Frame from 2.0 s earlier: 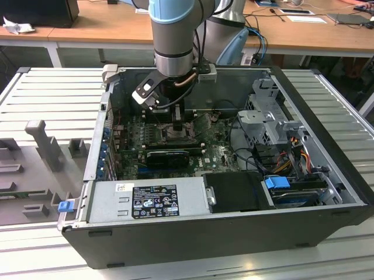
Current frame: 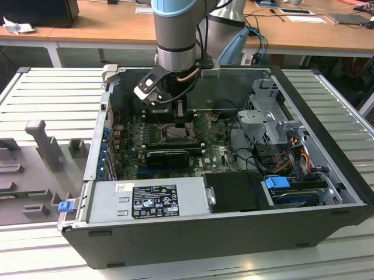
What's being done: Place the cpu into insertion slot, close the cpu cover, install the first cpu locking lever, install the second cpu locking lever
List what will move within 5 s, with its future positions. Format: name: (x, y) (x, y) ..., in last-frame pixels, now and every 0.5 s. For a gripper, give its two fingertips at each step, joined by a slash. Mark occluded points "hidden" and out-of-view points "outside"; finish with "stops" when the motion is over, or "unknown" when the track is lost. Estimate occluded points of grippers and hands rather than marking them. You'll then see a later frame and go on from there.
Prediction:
gripper: (180, 128)/(180, 127) (182, 126)/(182, 126) (182, 123)/(182, 122) (183, 122)/(183, 122) (183, 122)/(183, 122) (183, 119)/(183, 119) (185, 119)/(185, 118) (186, 117)/(186, 117) (189, 116)/(189, 116) (195, 116)/(195, 115) (202, 115)/(202, 115)

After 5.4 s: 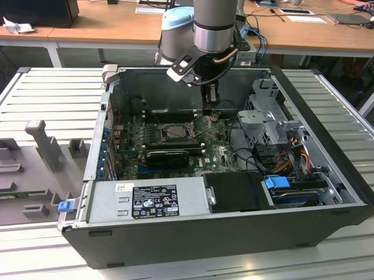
metal CPU socket cover: (201, 125) (201, 125) (201, 125) (201, 125) (200, 125) (199, 125) (198, 124) (198, 124) (195, 123) (192, 122) (189, 123)
gripper: (208, 115)/(208, 115) (214, 117)/(214, 117) (218, 121)/(218, 120) (217, 121)/(217, 121) (216, 121)/(216, 121) (215, 121)/(215, 121) (212, 121)/(212, 121) (210, 121)/(210, 121) (206, 120)/(206, 120) (201, 120)/(201, 120) (198, 120)/(198, 120)

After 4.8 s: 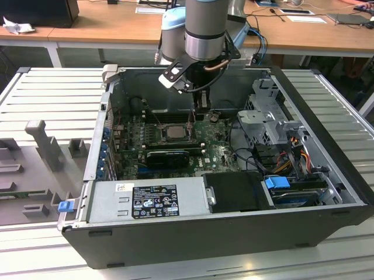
metal CPU socket cover: (191, 122) (187, 125) (183, 127) (179, 130) (176, 132) stops
gripper: (199, 120)/(199, 120) (196, 120)/(196, 120) (195, 121)/(195, 121) (191, 123)/(191, 123) (186, 126)/(186, 125) (183, 126)/(183, 126) (181, 126)/(181, 126) (178, 126)/(178, 126) (177, 126)/(177, 126) (177, 123)/(177, 123) (177, 121)/(177, 121)

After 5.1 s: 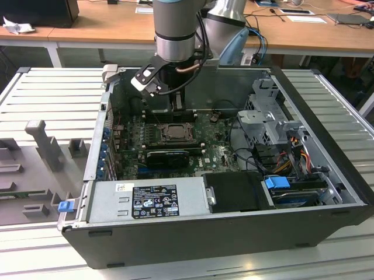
gripper: (177, 121)/(177, 121) (177, 117)/(177, 117) (177, 113)/(177, 113) (178, 109)/(178, 109) stops

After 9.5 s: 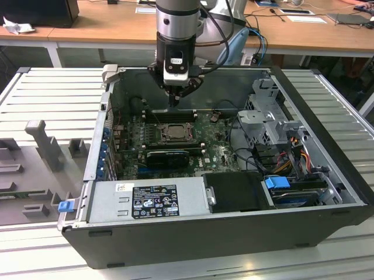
gripper: (174, 106)/(174, 106) (173, 106)/(173, 106) (173, 106)/(173, 106) (173, 106)/(173, 106) (173, 106)/(172, 106) (172, 106)/(172, 106) (172, 106)/(172, 106) (172, 106)/(171, 106) (165, 109)/(165, 109) (158, 112)/(158, 112) (150, 113)/(149, 113)

